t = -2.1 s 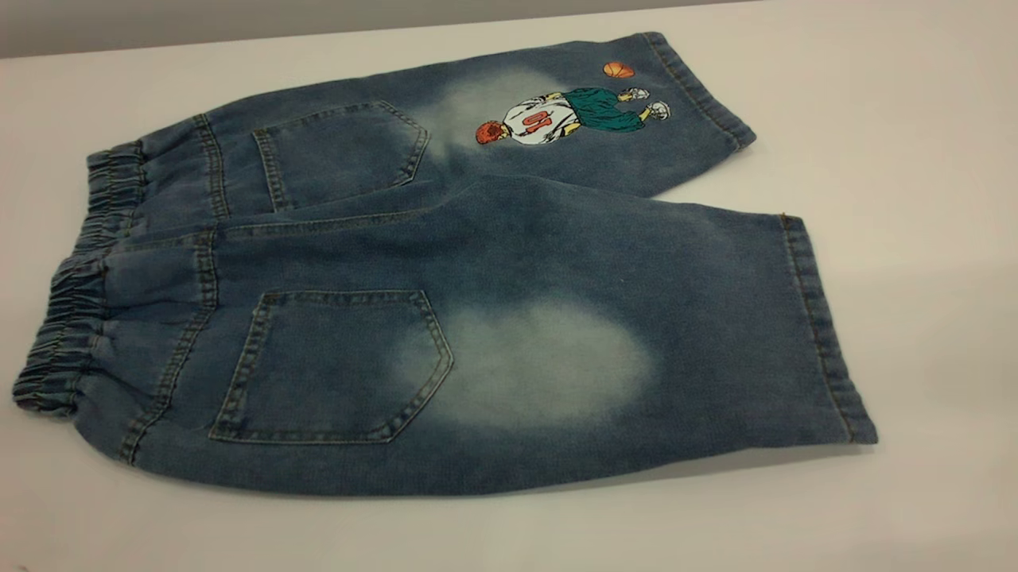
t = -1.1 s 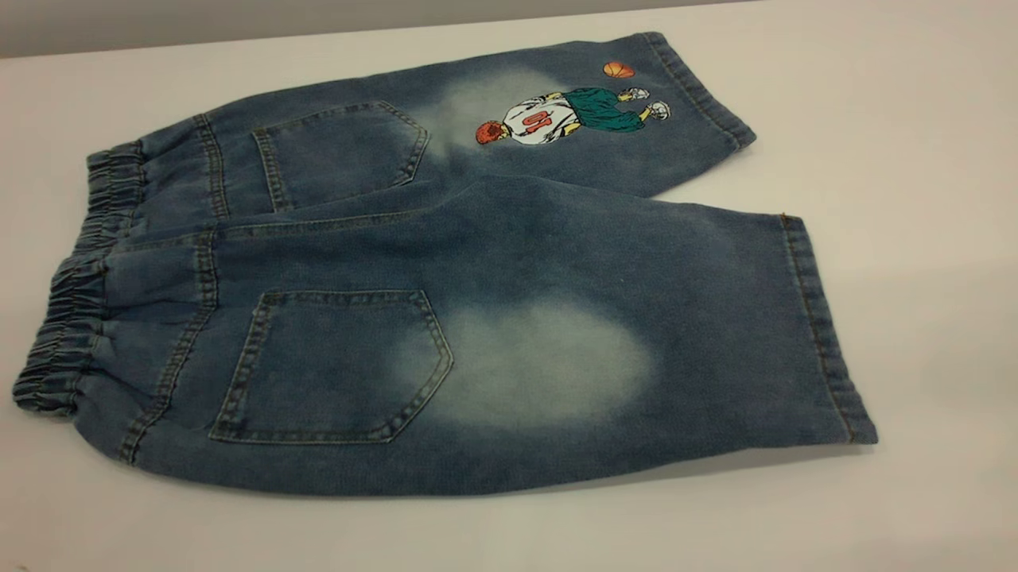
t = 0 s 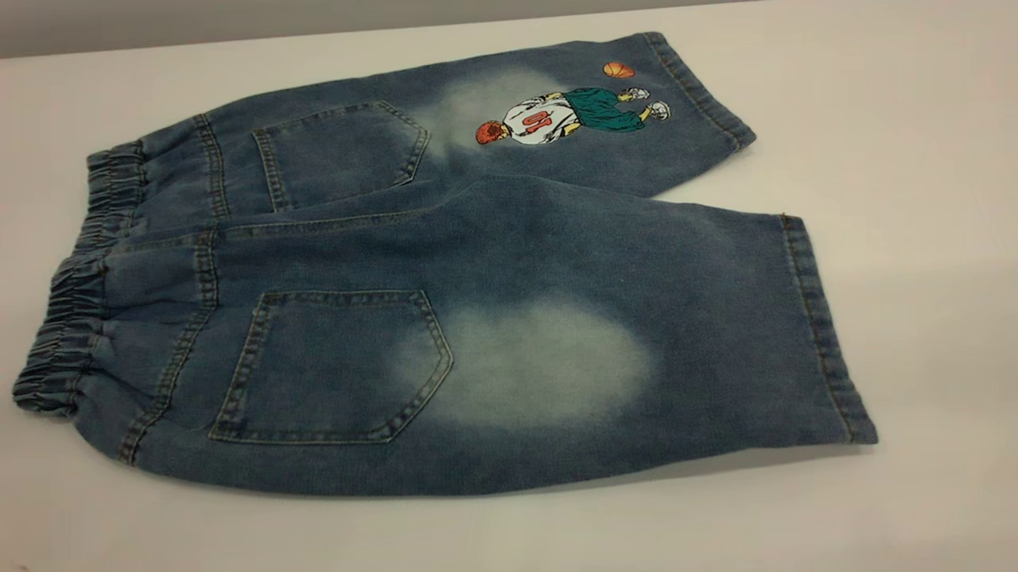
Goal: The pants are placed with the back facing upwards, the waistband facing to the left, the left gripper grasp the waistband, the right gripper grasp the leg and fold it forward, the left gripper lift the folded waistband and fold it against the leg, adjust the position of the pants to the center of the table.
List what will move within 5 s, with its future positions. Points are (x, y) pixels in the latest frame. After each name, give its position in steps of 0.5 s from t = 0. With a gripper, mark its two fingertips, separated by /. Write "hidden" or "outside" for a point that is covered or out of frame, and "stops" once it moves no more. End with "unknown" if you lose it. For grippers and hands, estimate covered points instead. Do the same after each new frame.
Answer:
robot's left gripper: outside outside outside outside outside/(2, 202) outside/(32, 330) outside outside/(45, 408) outside/(79, 401) outside/(79, 401) (9, 477)/(89, 435)
robot's right gripper: outside outside outside outside outside (876, 81)/(935, 111) (823, 160)/(883, 182) (829, 149)/(889, 169) stops

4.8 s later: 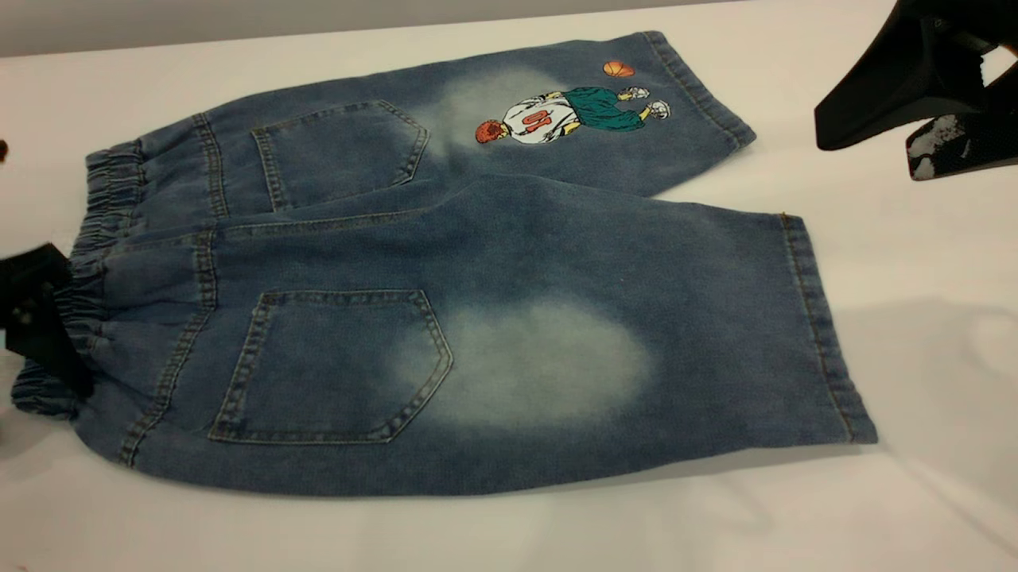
blue denim pants: (442, 283) (436, 283) (428, 284) (423, 285) stops
robot's left gripper: (6, 466)/(86, 424) (19, 461)/(85, 424) (42, 435)/(56, 428) (19, 367)/(32, 361) (20, 367)/(33, 361) (20, 367)/(33, 361) (20, 368)/(33, 362) (20, 367)/(33, 361) (20, 367)/(33, 361) (20, 367)/(33, 361) (24, 391)/(37, 385)
robot's right gripper: (830, 148)/(890, 167) (829, 149)/(890, 168) (823, 168)/(883, 188) (811, 302)/(872, 319) (809, 445)/(870, 458) (787, 499)/(844, 513) (774, 534)/(830, 549) (754, 496)/(806, 510) (749, 463)/(799, 476) (746, 445)/(782, 454) (762, 457)/(764, 458)

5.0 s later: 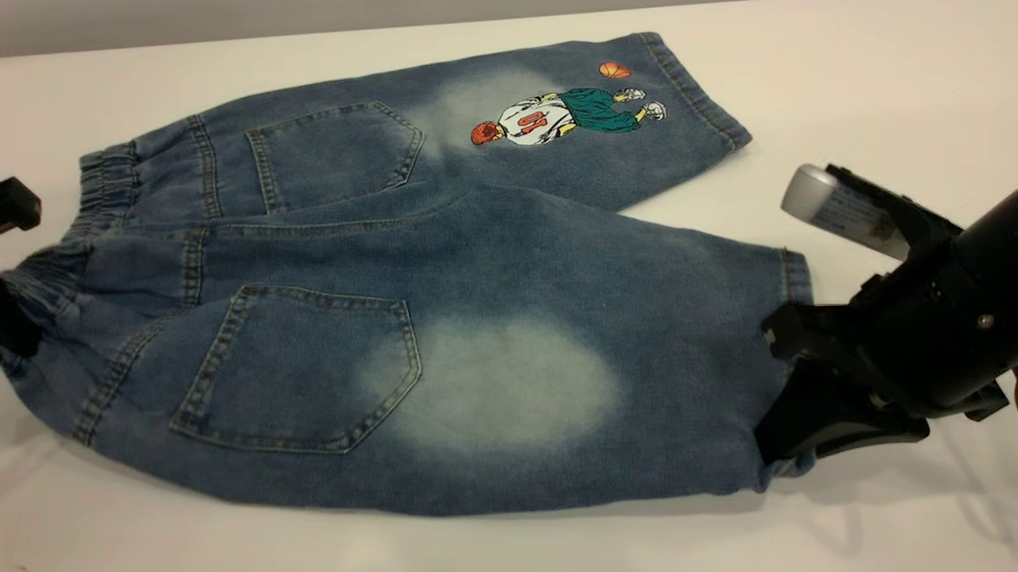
blue denim pants: (422, 292) (399, 274) (376, 256) (361, 240) (379, 233) (397, 227) (412, 221) stops
robot's left gripper: (24, 386)/(37, 380) outside/(13, 414) outside outside (6, 173)/(16, 161) (40, 143)/(46, 128) (47, 78)/(49, 61) (56, 82)/(58, 66) (65, 81)/(67, 64) stops
robot's right gripper: (762, 459)/(763, 459) (812, 447)/(814, 447) (750, 235)/(751, 236) outside outside outside outside (737, 66)/(741, 69) (758, 257)/(790, 267) (727, 353)/(779, 366) (726, 382)/(778, 396)

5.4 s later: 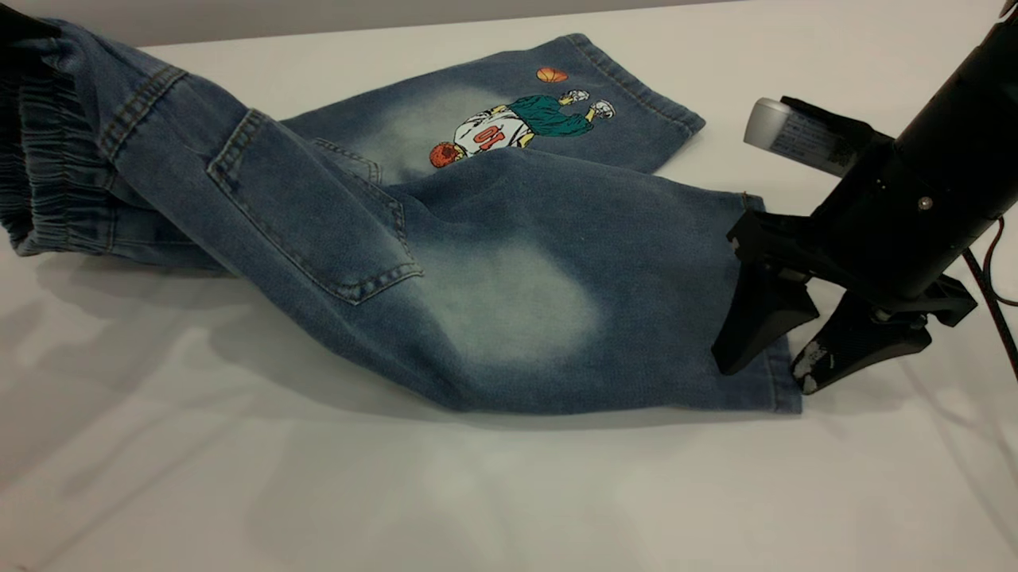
robot's right gripper: (729, 376)/(780, 387) (744, 376)/(793, 383) (739, 400)/(786, 409) (714, 392)/(745, 400) (726, 386)/(727, 386) (744, 288)/(744, 288) (763, 289)/(767, 290) (780, 416)/(813, 424) (758, 439)/(799, 452) (744, 413)/(785, 426) (713, 372)/(751, 386)

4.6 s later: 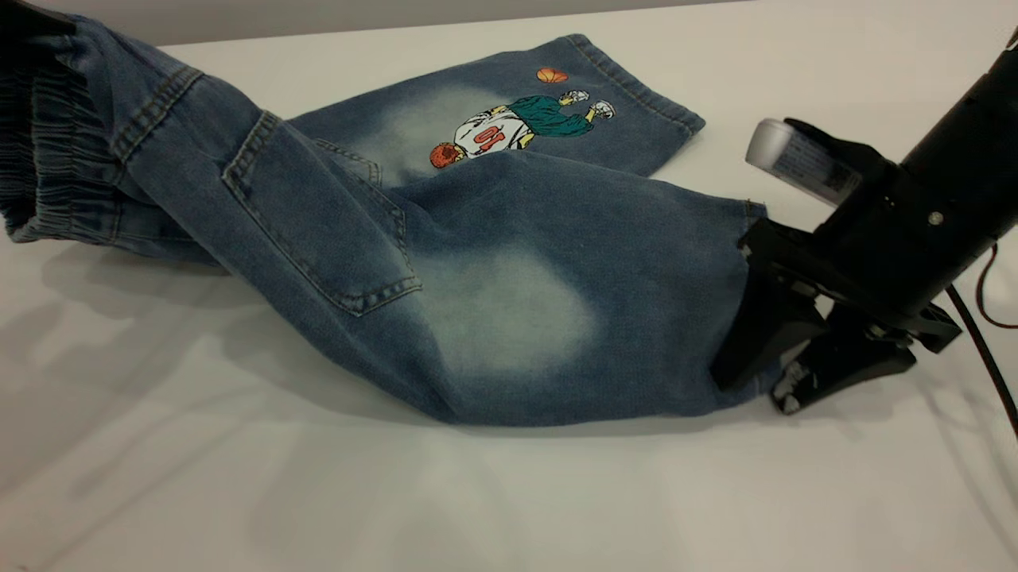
blue denim pants: (409, 226) (406, 224) (412, 224) (425, 230) (450, 245) (397, 199) (344, 186) (318, 178) (313, 178) (313, 174) (322, 160)
robot's left gripper: (83, 75)/(87, 59) (83, 75)/(87, 59) (83, 75)/(86, 59) (105, 138)/(109, 121) (142, 205)/(145, 187) (138, 139)/(138, 120) (130, 82)/(128, 63) (117, 103)/(115, 85) (104, 119)/(102, 101) (87, 134)/(86, 117) (51, 161)/(52, 145)
robot's right gripper: (735, 401)/(775, 414) (714, 372)/(750, 385) (730, 373)/(731, 373) (788, 248)/(789, 248) (810, 102)/(811, 103) outside outside outside outside outside outside

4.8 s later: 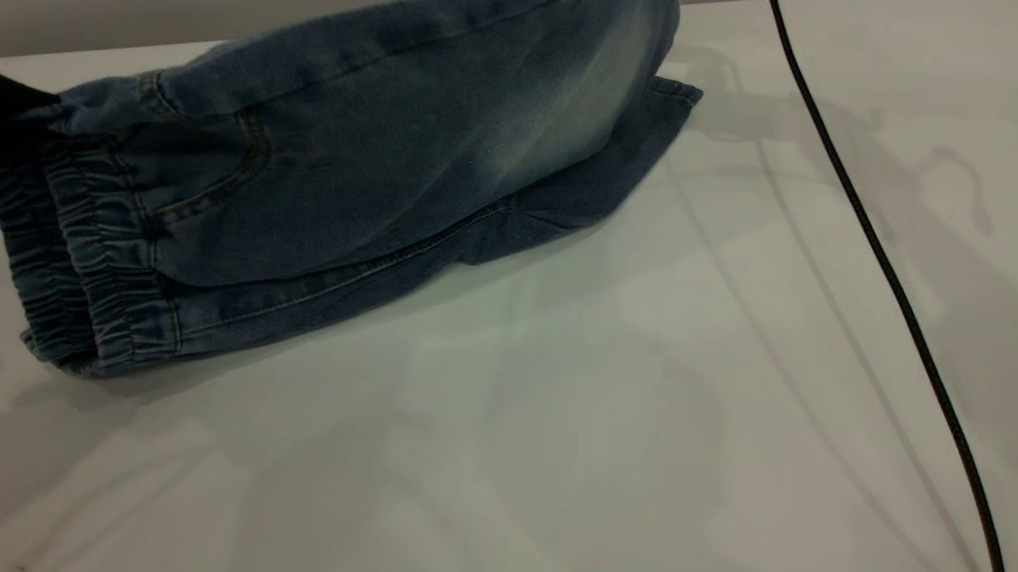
blue denim pants: (318, 164) (328, 154) (329, 150) (316, 157) (312, 165) (310, 174) (326, 192) (338, 207) stops
robot's left gripper: (68, 149)/(68, 133) (16, 183)/(18, 167) outside outside outside outside outside outside outside outside outside
robot's right gripper: outside outside outside (565, 21)/(566, 21) (565, 22)/(566, 23) (565, 23)/(566, 23) (566, 23)/(566, 24) (556, 38)/(566, 45) (530, 1)/(562, 26) outside outside

